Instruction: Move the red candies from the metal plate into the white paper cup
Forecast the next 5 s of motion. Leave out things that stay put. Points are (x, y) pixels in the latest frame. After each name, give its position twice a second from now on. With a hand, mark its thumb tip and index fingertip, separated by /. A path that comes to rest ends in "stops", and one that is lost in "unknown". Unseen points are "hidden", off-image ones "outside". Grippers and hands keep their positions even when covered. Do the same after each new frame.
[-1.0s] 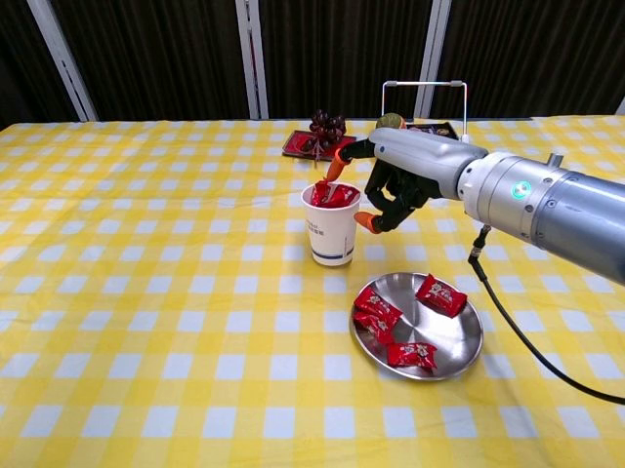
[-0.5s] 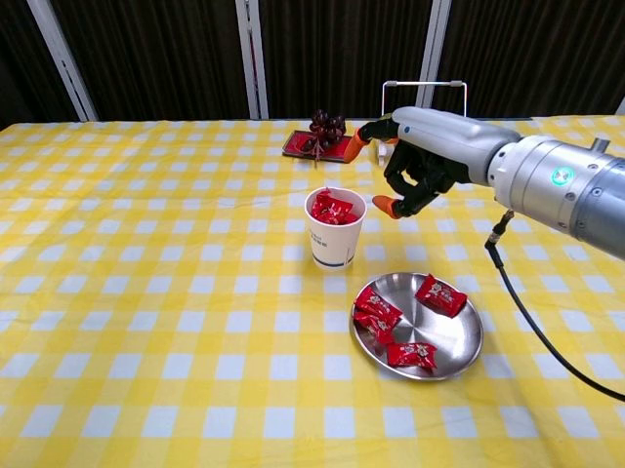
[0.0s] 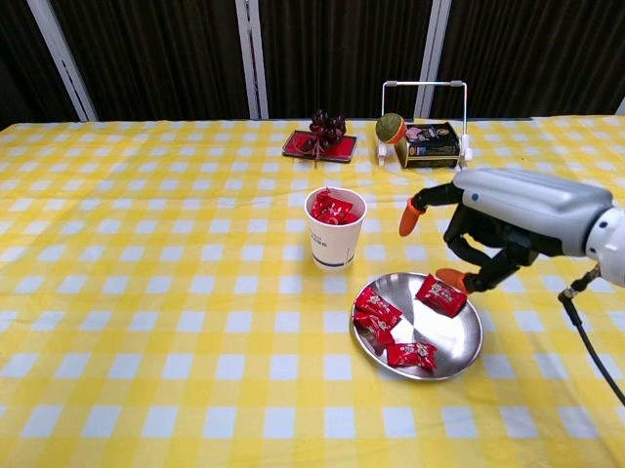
red wrapped candy: (411, 355) (411, 355) (411, 355) (411, 355) (410, 354) (408, 348) (412, 348) (415, 347) (414, 299) (403, 204) (374, 185)
red wrapped candy: (378, 306) (378, 306) (378, 306) (378, 306) (379, 305) (384, 302) (382, 302) (386, 305) (395, 300) stops
red wrapped candy: (373, 328) (373, 328) (373, 328) (373, 328) (373, 329) (374, 327) (374, 327) (380, 326) (388, 313) (392, 318) (392, 318)
robot hand with orange fingertips: (438, 273)/(403, 233) (423, 303)/(394, 251) (409, 348)/(377, 294) (411, 352)/(382, 306) (410, 356)/(384, 314) (418, 349)/(396, 312) (423, 359)/(404, 324) (425, 351)/(416, 331) (424, 304)/(418, 286) (414, 210)/(410, 194) (384, 190)/(381, 177)

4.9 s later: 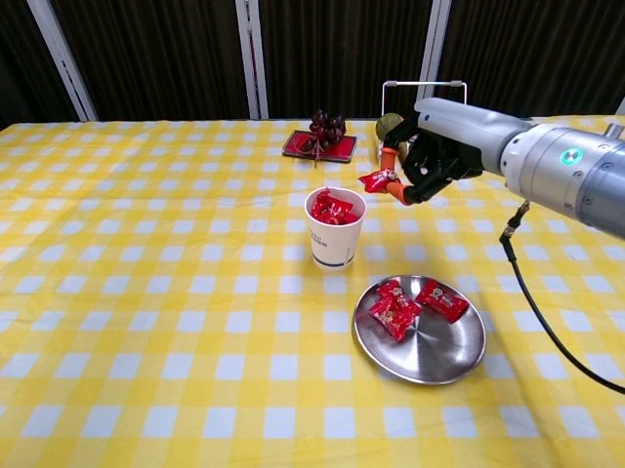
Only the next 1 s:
red wrapped candy: (380, 180) (352, 203) (345, 208)
robot hand with orange fingertips: (390, 186)/(387, 173) (362, 207)/(359, 193) (357, 207)/(342, 181)

